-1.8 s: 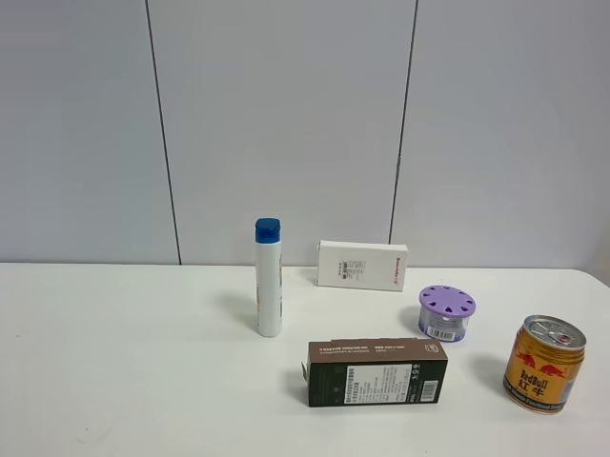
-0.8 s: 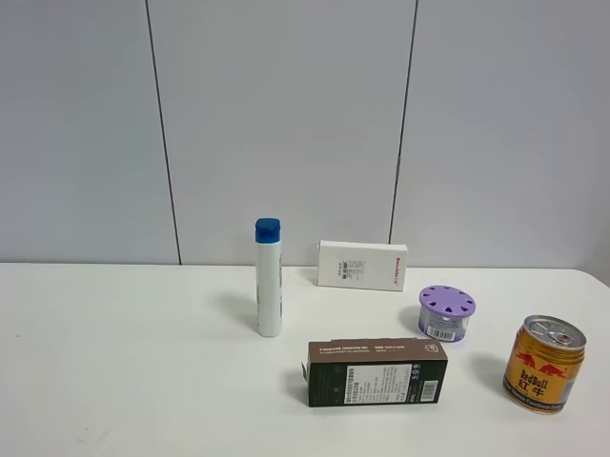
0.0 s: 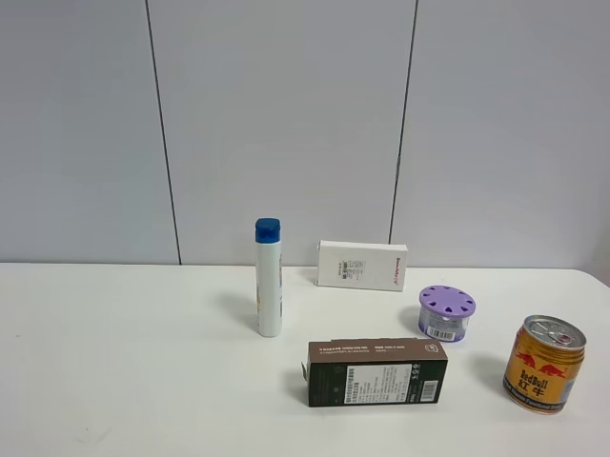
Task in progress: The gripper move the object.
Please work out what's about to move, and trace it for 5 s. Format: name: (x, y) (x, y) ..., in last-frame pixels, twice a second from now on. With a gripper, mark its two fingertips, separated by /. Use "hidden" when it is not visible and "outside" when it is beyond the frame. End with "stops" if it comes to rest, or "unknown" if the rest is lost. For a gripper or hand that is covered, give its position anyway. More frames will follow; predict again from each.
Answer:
gold Red Bull can: (544, 364) (544, 364) (544, 364) (544, 364) (544, 364) (544, 364) (544, 364) (544, 364) (544, 364) (545, 364) (557, 341)
black robot gripper: outside outside outside outside outside (519, 318)/(608, 319) (513, 334)/(608, 334) (523, 348)/(608, 345) (513, 369)/(599, 357) (517, 370)/(587, 359) (532, 348)/(593, 339)

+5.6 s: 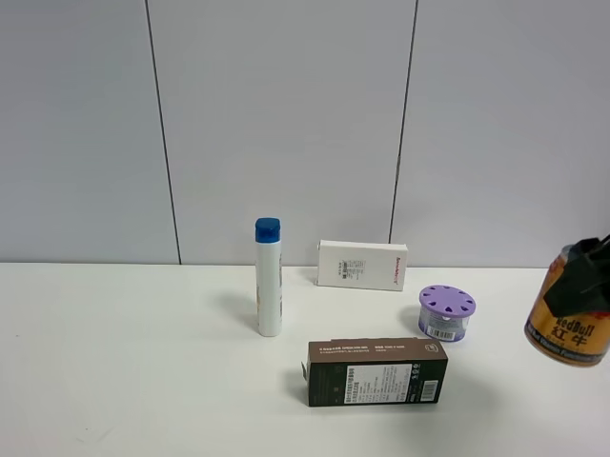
gold Red Bull can: (576, 306) (528, 225) (421, 219) (374, 249) (359, 286) (356, 294) (356, 301) stops
black robot gripper: (553, 314)/(608, 307) (509, 233)/(562, 223) (401, 224)/(454, 206) (356, 256)/(404, 236) (342, 295)/(385, 278) (338, 303)/(382, 286) (335, 307)/(386, 290) (329, 294)/(392, 277) (329, 251)/(395, 234) (361, 137)/(436, 117) (434, 46)/(510, 20)

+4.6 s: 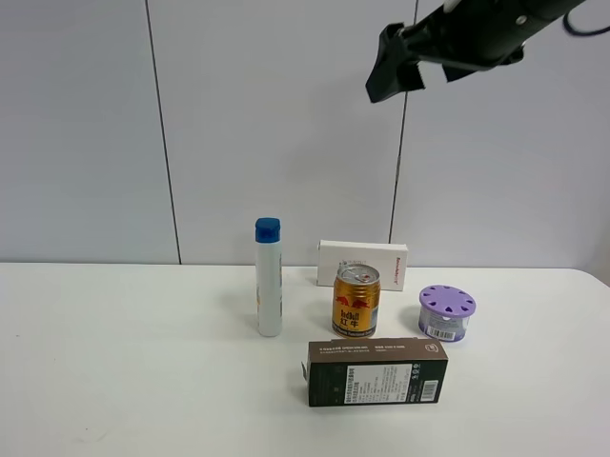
black robot gripper: (373, 100)/(450, 80) (455, 28)/(530, 0) outside outside outside outside outside outside outside outside outside

